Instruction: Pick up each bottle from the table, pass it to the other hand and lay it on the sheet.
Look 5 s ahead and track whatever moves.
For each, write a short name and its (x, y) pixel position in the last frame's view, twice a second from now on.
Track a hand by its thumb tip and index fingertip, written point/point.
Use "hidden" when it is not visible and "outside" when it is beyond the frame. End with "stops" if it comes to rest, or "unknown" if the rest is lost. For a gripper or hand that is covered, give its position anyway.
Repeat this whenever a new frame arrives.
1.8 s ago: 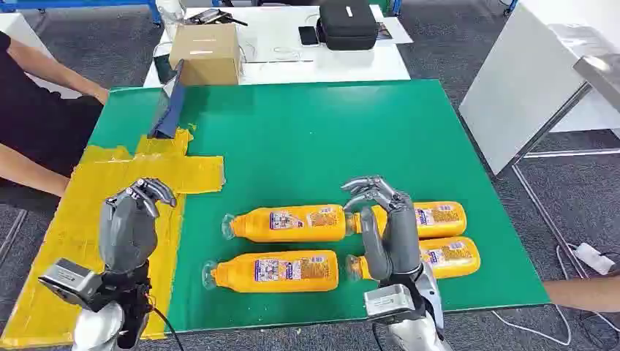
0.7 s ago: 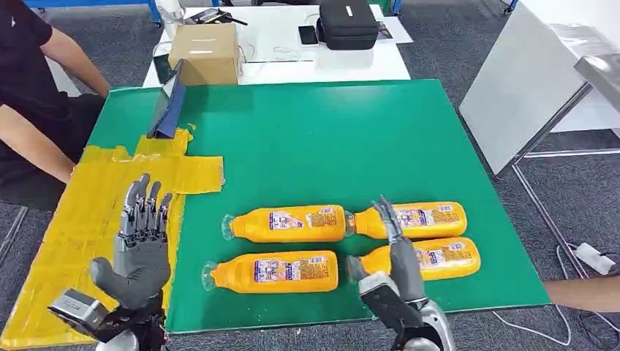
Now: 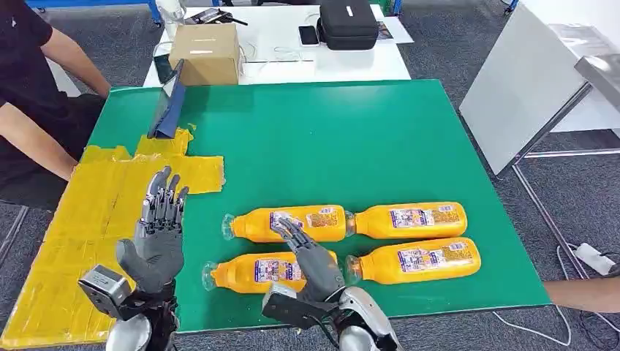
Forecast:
orange detergent bottle: (274, 271) (278, 272) (278, 270) (277, 267) (275, 258) (242, 231) (247, 219) (214, 242) (187, 259) (180, 264) (179, 250)
left robot hand: (123, 244)/(157, 175) (119, 249)/(153, 181) (114, 246)/(150, 180) (108, 243)/(147, 178) (110, 236)/(149, 175) (131, 262)/(135, 181) (187, 259)/(171, 186) (201, 270)/(183, 191) (198, 279)/(180, 199) (198, 284)/(174, 228) (214, 264)/(157, 233)
right robot hand: (281, 288)/(272, 227) (276, 315)/(279, 262) (286, 299)/(288, 254) (295, 283)/(297, 246) (305, 278)/(301, 240) (265, 288)/(281, 223) (268, 280)/(287, 215) (247, 292)/(254, 231) (228, 304)/(227, 243) (223, 308)/(221, 248) (245, 292)/(246, 222)

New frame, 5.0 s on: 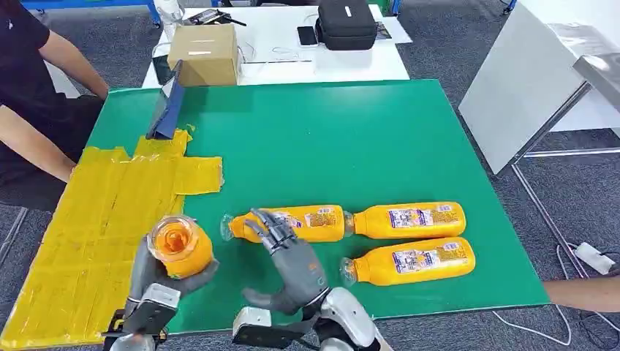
orange detergent bottle: (179, 250) (157, 268) (154, 262) (165, 243) (173, 240) (176, 234) (166, 233) (93, 226) (71, 226) (36, 221) (36, 172)
orange detergent bottle: (288, 224) (288, 224) (289, 220) (290, 214) (291, 215) (281, 204) (268, 175) (256, 169) (170, 233) (139, 257) (119, 269)
left robot hand: (214, 264)/(157, 233) (179, 287)/(171, 241) (181, 281)/(186, 231) (204, 262)/(201, 214) (200, 261)/(216, 210) (166, 244)/(200, 185) (113, 242)/(150, 187) (149, 253)/(150, 188) (175, 270)/(167, 194) (169, 282)/(157, 215) (150, 292)/(132, 236)
right robot hand: (245, 292)/(246, 222) (291, 260)/(299, 190) (303, 239)/(314, 179) (295, 230)/(305, 186) (301, 235)/(311, 200) (301, 235)/(313, 197) (288, 230)/(305, 180) (273, 230)/(297, 176) (224, 281)/(226, 221) (209, 298)/(199, 237) (201, 300)/(184, 236)
human hand: outside outside outside outside outside (99, 158)/(94, 171) (123, 207)/(108, 238) (60, 197)/(46, 231) (91, 205)/(68, 232) outside outside

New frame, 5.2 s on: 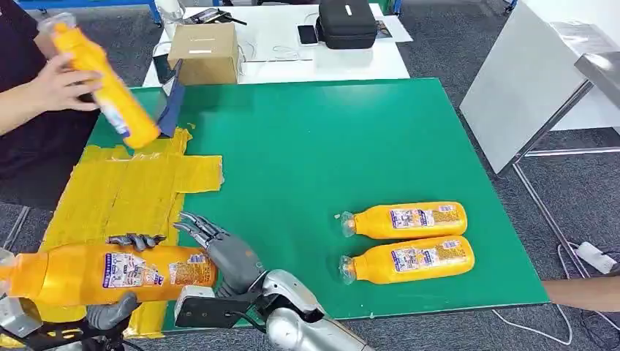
orange detergent bottle: (104, 85) (204, 60) (202, 52) (199, 54) (201, 60) stops
orange detergent bottle: (101, 274) (74, 269) (171, 235) (187, 261) (173, 250) (159, 247) (156, 250) (162, 254) (163, 255) (116, 252) (46, 247)
left robot hand: (132, 297)/(109, 239) (116, 283)/(79, 234) (182, 260)/(174, 208) (190, 283)/(197, 239) (184, 272)/(185, 230) (177, 269)/(171, 223) (156, 265)/(158, 212) (124, 256)/(147, 198) (113, 252)/(143, 191) (102, 247)/(142, 186) (95, 239)/(144, 176)
right robot hand: (194, 296)/(175, 225) (167, 241)/(181, 158) (263, 262)/(280, 185) (301, 262)/(316, 187) (325, 278)/(335, 207) (350, 288)/(361, 218) (383, 294)/(391, 226) (420, 301)/(420, 235) (432, 300)/(431, 237) (431, 296)/(429, 240) (424, 287)/(421, 243)
human hand: (73, 56)/(102, 75) (199, 46)/(219, 42) (194, 37)/(216, 33) (189, 37)/(209, 33) (111, 133)/(114, 145) (79, 172)/(74, 190) (78, 171)/(77, 189) (75, 171)/(84, 187) (126, 225)/(126, 248) (96, 235)/(92, 270) (25, 226)/(12, 267)

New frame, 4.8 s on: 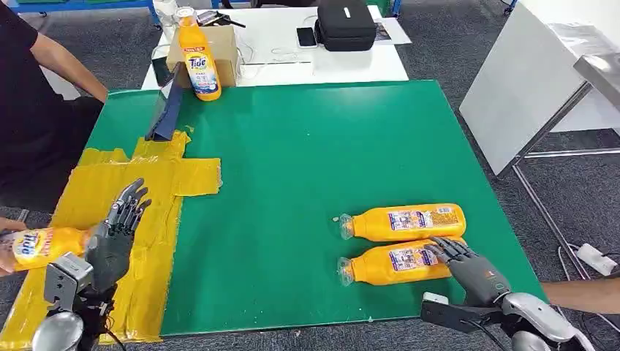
orange detergent bottle: (200, 57) (197, 63) (193, 67) (189, 70) (193, 68) (192, 62) stops
orange detergent bottle: (46, 247) hidden hidden (153, 63) (186, 79) (195, 78) stops
orange detergent bottle: (406, 262) (401, 257) (396, 253) (391, 248) (393, 248) (351, 216) (300, 175) (241, 184) (199, 201) (199, 212) (202, 217)
orange detergent bottle: (406, 223) (401, 219) (394, 213) (386, 208) (390, 210) (398, 213) stops
left robot hand: (93, 242)/(141, 179) (97, 234)/(148, 172) (98, 219)/(149, 158) (99, 205)/(150, 143) (102, 205)/(154, 144) (121, 226)/(167, 161) (187, 229)/(195, 154) (218, 234)/(209, 153) (227, 241)/(214, 162) (230, 249)/(207, 182) (225, 246)/(195, 193)
right robot hand: (428, 294)/(425, 246) (417, 276)/(416, 238) (411, 272)/(405, 232) (406, 268)/(394, 226) (406, 265)/(396, 231) (350, 254)/(374, 217) (300, 222)/(331, 184) (255, 237)/(277, 192) (223, 259)/(239, 208) (219, 267)/(235, 217) (270, 266)/(285, 210)
human hand: (25, 226)/(12, 267) outside outside (163, 76)/(181, 78) (191, 88)/(210, 91) (122, 51)/(143, 57) (75, 149)/(73, 167) (67, 178)/(60, 196) (67, 176)/(62, 194) stops

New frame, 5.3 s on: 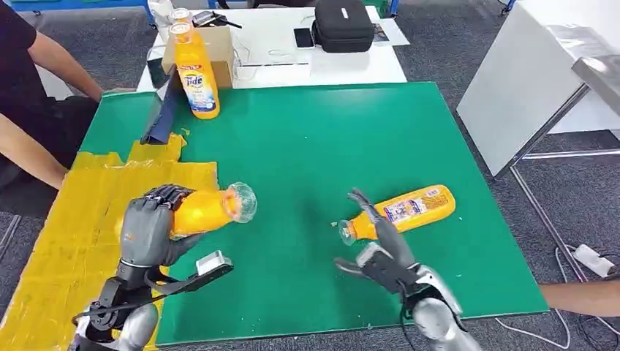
orange detergent bottle: (187, 214) (164, 241) (160, 234) (161, 234) (169, 262) (170, 250) (170, 250) (97, 259) (5, 271) (28, 214) (51, 158)
orange detergent bottle: (400, 213) (400, 213) (401, 213) (401, 213) (401, 213) (401, 213) (394, 210) (364, 199) (329, 186) (287, 187) (244, 188)
left robot hand: (202, 236)/(191, 192) (184, 254)/(186, 218) (183, 247)/(185, 202) (194, 242)/(194, 184) (182, 192)/(181, 141) (176, 185)/(182, 135) (180, 180)/(187, 123) (172, 177)/(192, 126) (163, 175)/(197, 131) (188, 195)/(192, 148) (213, 215)/(188, 166)
right robot hand: (337, 262)/(350, 194) (385, 250)/(398, 184) (408, 245)/(416, 182) (438, 242)/(438, 184) (442, 215)/(447, 167) (434, 221)/(427, 173) (415, 222)/(412, 184) (376, 223)/(382, 190) (332, 225)/(349, 194) (292, 234)/(311, 196) (251, 243)/(273, 197)
human hand: (71, 173)/(65, 190) (71, 173)/(65, 190) (73, 173)/(67, 190) (75, 173)/(68, 190) (75, 173)/(68, 190) (76, 155)/(77, 163) (134, 216)/(149, 244) outside outside outside outside

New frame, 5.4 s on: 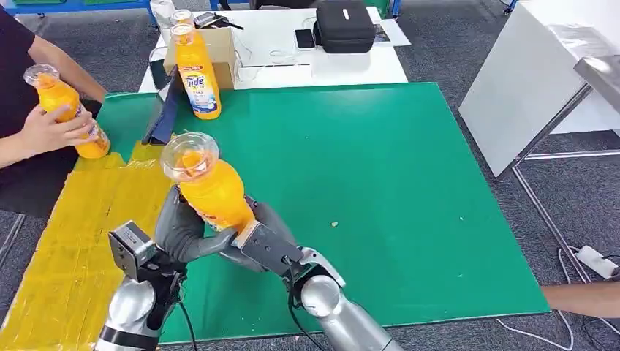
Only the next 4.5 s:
orange detergent bottle: (70, 113) (70, 112) (93, 118) (155, 109) (190, 90) stops
orange detergent bottle: (210, 189) (208, 193) (210, 196) (214, 201) (210, 203) (195, 207) (173, 220) (150, 233) (150, 254) (161, 271)
left robot hand: (232, 232)/(184, 179) (234, 239)/(189, 184) (236, 242)/(192, 186) (239, 246)/(198, 185) (230, 240)/(203, 179) (212, 231)/(201, 175) (200, 239)/(189, 185) (187, 247)/(177, 194) (180, 234)/(159, 181) (173, 212)/(137, 157)
right robot hand: (219, 250)/(242, 199) (216, 257)/(238, 204) (217, 260)/(241, 208) (220, 262)/(246, 211) (249, 253)/(270, 195) (301, 233)/(311, 169) (330, 221)/(330, 163) (360, 208)/(349, 158) (368, 209)/(354, 162) (363, 216)/(351, 170)
human hand: (68, 108)/(91, 115) (31, 69)/(47, 82) (57, 65)/(76, 63) (122, 59)/(140, 50) (169, 44)/(186, 34) (164, 60)/(177, 51) (126, 107)/(131, 111) (89, 154)/(84, 170) (74, 173)/(76, 192) (74, 180)/(87, 194)

